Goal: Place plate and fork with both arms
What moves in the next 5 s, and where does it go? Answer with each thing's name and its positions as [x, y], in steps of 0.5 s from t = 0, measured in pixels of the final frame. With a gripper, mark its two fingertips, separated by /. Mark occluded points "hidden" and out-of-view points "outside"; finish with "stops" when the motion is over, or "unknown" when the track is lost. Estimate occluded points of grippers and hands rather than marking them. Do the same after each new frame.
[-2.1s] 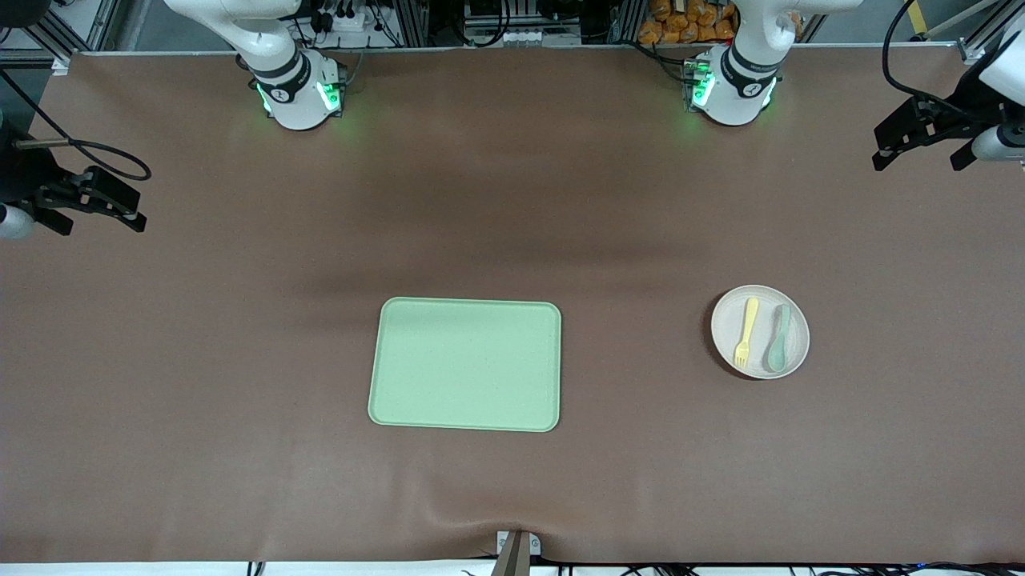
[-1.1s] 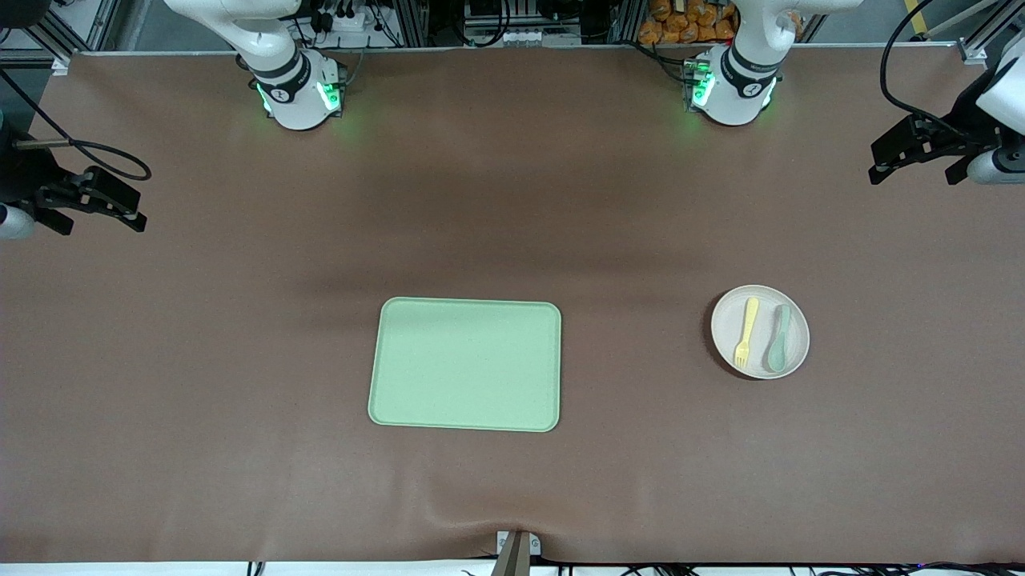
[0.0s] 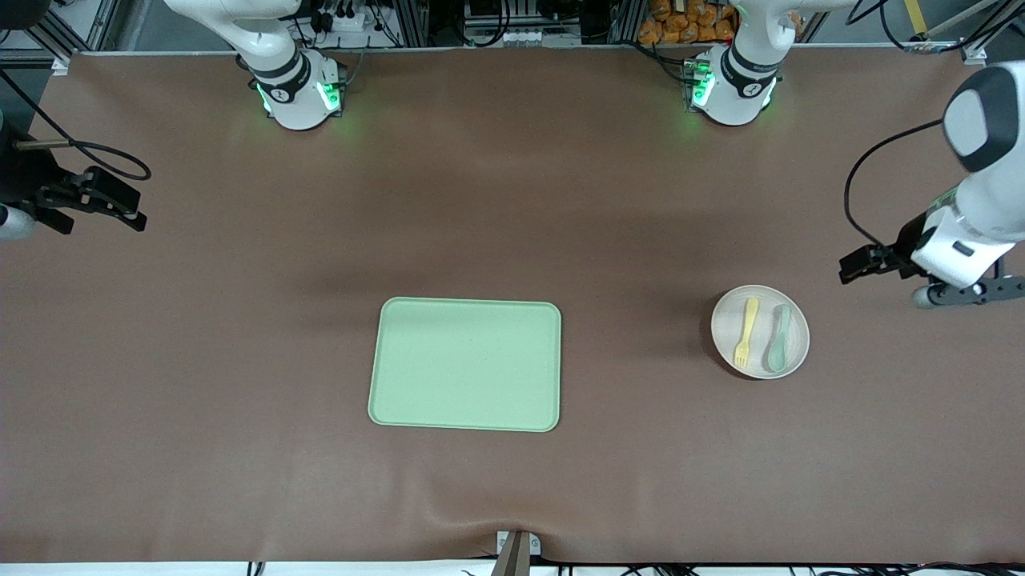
round beige plate: [761, 331] [761, 331] [761, 331] [761, 331] [761, 331] [761, 331] [759, 333] [757, 337] [749, 347] [742, 357] [708, 373]
yellow fork: [746, 331] [746, 331] [746, 331] [746, 331] [746, 331] [746, 331] [745, 334] [742, 339] [735, 350] [728, 362] [694, 378]
pale green spoon: [780, 338] [780, 338] [780, 338] [780, 338] [780, 338] [780, 338] [779, 339] [777, 342] [771, 352] [764, 362] [733, 377]
robot's left gripper: [845, 278]/[899, 273] [824, 314]/[870, 309] [824, 325]/[864, 324] [816, 333]/[843, 334] [809, 337]/[829, 338] [801, 337]/[817, 339] [794, 337]/[807, 339] [799, 339]/[800, 339] [795, 346]/[796, 346] [786, 357]/[787, 357] [757, 374]/[758, 374]

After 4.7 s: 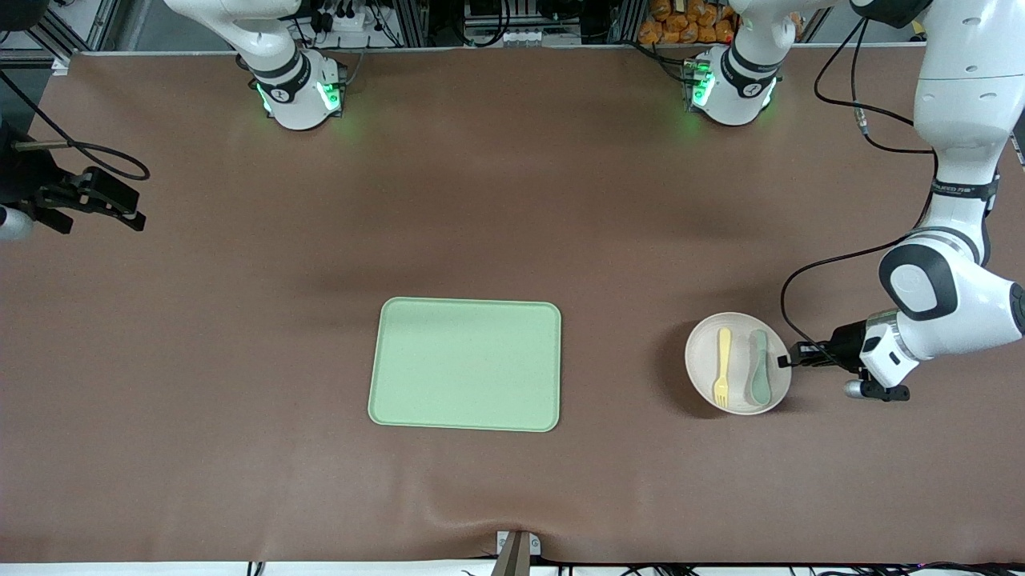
round beige plate: [737, 363] [687, 381] [615, 389] [561, 403] [520, 397] [495, 386] [489, 374] stops
yellow fork: [722, 368] [673, 386] [601, 394] [548, 408] [509, 402] [485, 390] [478, 381] stops
pale green spoon: [761, 368] [713, 384] [641, 389] [586, 400] [544, 395] [520, 384] [512, 373] stops
robot's left gripper: [780, 364]/[782, 364] [731, 377]/[733, 377] [659, 380]/[660, 380] [605, 390]/[606, 389] [563, 386]/[565, 385] [538, 373]/[539, 373] [529, 364]/[531, 364] [520, 364]/[537, 362] [552, 382]/[594, 377] [730, 362]/[775, 347] [833, 283]/[888, 267]
robot's right gripper: [73, 227]/[140, 224] [73, 227]/[140, 225] [72, 227]/[139, 225] [70, 227]/[138, 225] [71, 226]/[138, 224] [67, 225]/[134, 224] [74, 218]/[139, 216] [100, 217]/[165, 212] [194, 269]/[252, 259] [319, 336]/[373, 330] [394, 376]/[444, 371]

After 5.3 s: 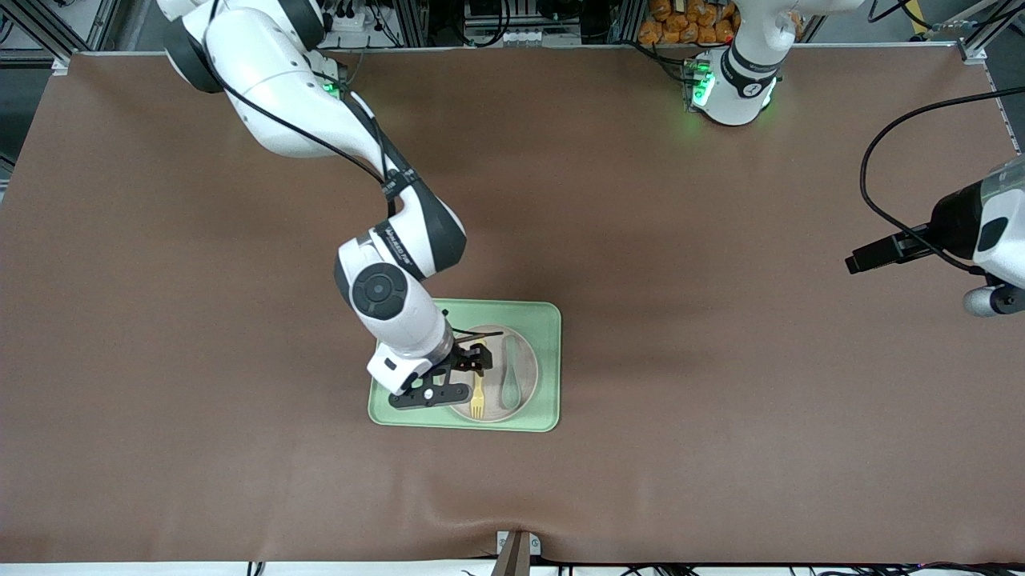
yellow fork: [477, 379] [477, 379] [477, 379] [477, 379] [477, 380] [476, 381] [481, 381] [447, 393] [404, 392] [413, 371] [412, 370]
robot's left gripper: [850, 267]/[906, 250] [870, 262]/[931, 244] [848, 242]/[911, 231] [850, 227]/[914, 217] [888, 190]/[957, 189] [897, 166]/[967, 167] [863, 179]/[933, 178] stops
robot's right gripper: [431, 378]/[478, 372] [448, 378]/[486, 372] [453, 377]/[487, 371] [454, 375]/[485, 371] [459, 373]/[488, 369] [469, 373]/[484, 370] [473, 371]/[481, 370] [440, 385]/[448, 385] [399, 382]/[408, 382] [408, 362]/[416, 361] [390, 364]/[421, 363]

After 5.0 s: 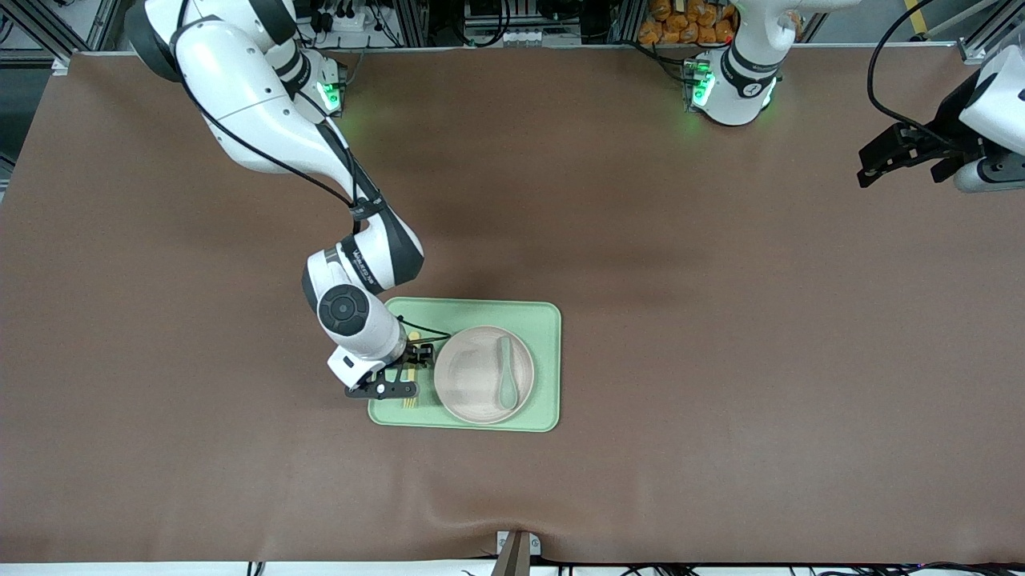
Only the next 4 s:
robot's right gripper: [390, 364]/[421, 363] [338, 372]/[383, 375] [278, 351]/[329, 357] [188, 276]/[251, 279] [139, 227]/[205, 227] [124, 228]/[190, 231] [112, 235]/[177, 238] [104, 235]/[170, 238] [94, 236]/[160, 239]

